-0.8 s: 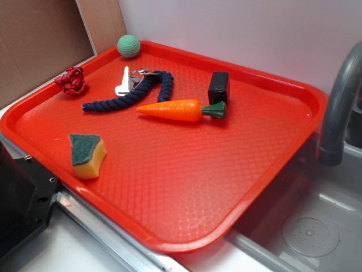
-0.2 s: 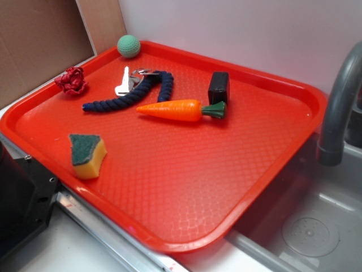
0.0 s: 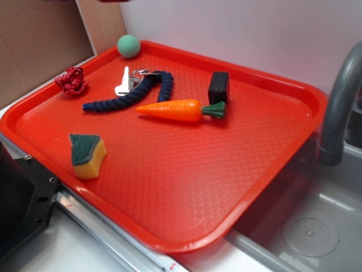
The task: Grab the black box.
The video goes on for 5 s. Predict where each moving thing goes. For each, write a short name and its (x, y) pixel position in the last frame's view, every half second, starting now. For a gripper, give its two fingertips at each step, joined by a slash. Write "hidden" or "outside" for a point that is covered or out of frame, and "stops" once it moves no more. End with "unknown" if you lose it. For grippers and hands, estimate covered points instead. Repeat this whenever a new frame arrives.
black box: (219, 89) (219, 89) (219, 89) (219, 89) (214, 91) (210, 92) (184, 98) (161, 111) stops
orange toy carrot: (184, 110) (184, 110) (184, 110) (184, 110) (184, 110) (184, 109) (165, 125) (116, 151) (106, 155) stops
yellow and green sponge: (87, 156) (87, 156) (87, 156) (87, 156) (87, 156) (87, 156) (87, 156) (80, 155) stops
robot's right gripper: outside (99, 15)/(149, 11) (135, 46)/(180, 51) (184, 75)/(229, 82) (189, 79)/(233, 83) (200, 89)/(231, 93) (197, 93)/(225, 96) (136, 83)/(152, 83) (139, 57)/(150, 57) (151, 83)/(172, 94) (155, 102)/(181, 117)

